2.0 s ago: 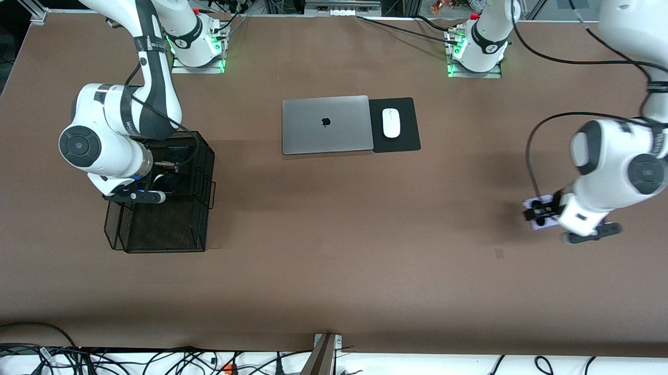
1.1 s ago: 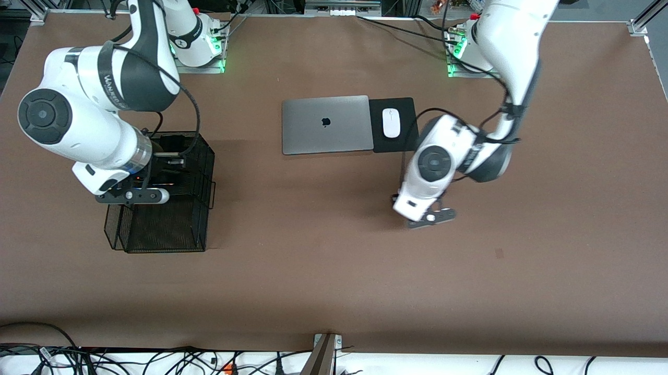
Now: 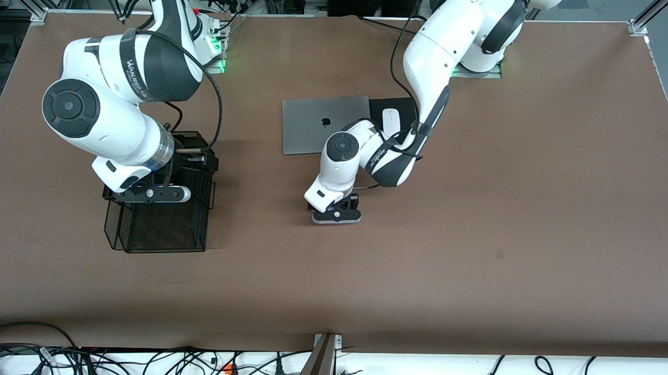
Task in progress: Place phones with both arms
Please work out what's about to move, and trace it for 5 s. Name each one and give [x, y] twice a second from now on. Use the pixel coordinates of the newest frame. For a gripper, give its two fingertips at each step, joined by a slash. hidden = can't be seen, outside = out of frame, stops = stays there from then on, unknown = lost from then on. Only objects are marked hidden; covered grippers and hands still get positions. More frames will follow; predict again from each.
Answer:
robot's left gripper: [318, 212]/[342, 212] [311, 207]/[334, 207] [312, 208]/[339, 208] [356, 212]/[385, 213] [418, 213]/[451, 216] [511, 201]/[550, 206] [532, 171]/[575, 177] [551, 132]/[598, 138] [549, 128]/[594, 135] [545, 128]/[589, 135] [543, 129]/[588, 136]
robot's right gripper: [173, 170]/[210, 171] [176, 171]/[213, 171] [186, 171]/[223, 171] [193, 170]/[229, 169] [241, 176]/[276, 173] [291, 196]/[322, 191] [298, 206]/[326, 202] [310, 207]/[337, 201] stops

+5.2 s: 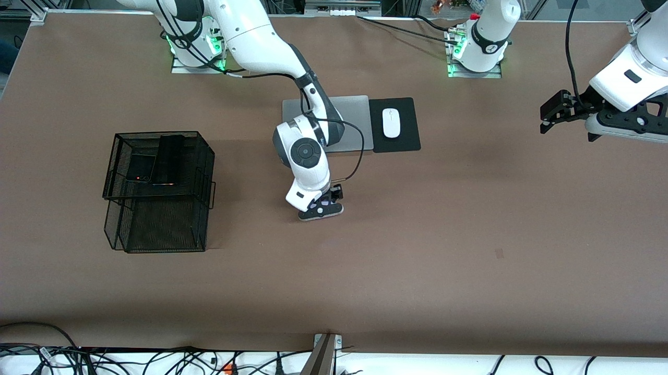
lavender flip phone: hidden hidden [207, 218] [177, 222] [156, 227] [152, 229] [158, 229] stops
robot's right gripper: [309, 206]/[332, 202] [296, 211]/[321, 207] [220, 210]/[250, 207] [151, 221]/[183, 216] [140, 228]/[170, 224] [136, 229]/[164, 226] [136, 228]/[167, 226] [136, 228]/[168, 225] [121, 200]/[157, 197] [129, 171]/[166, 170] [146, 168]/[183, 165]

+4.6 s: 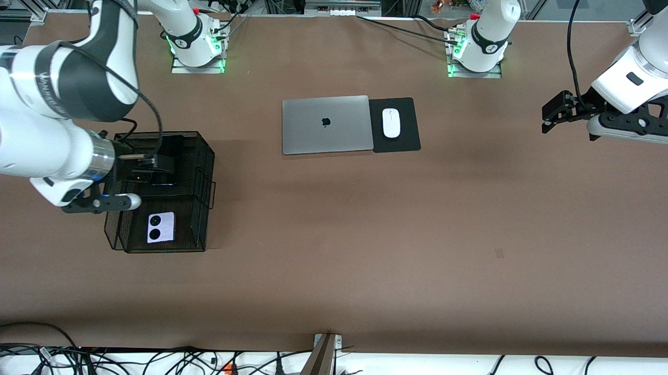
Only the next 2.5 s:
robot's right gripper: [133, 171]/[171, 169] [146, 167]/[183, 165] [137, 171]/[174, 170] [124, 167]/[162, 165] stops

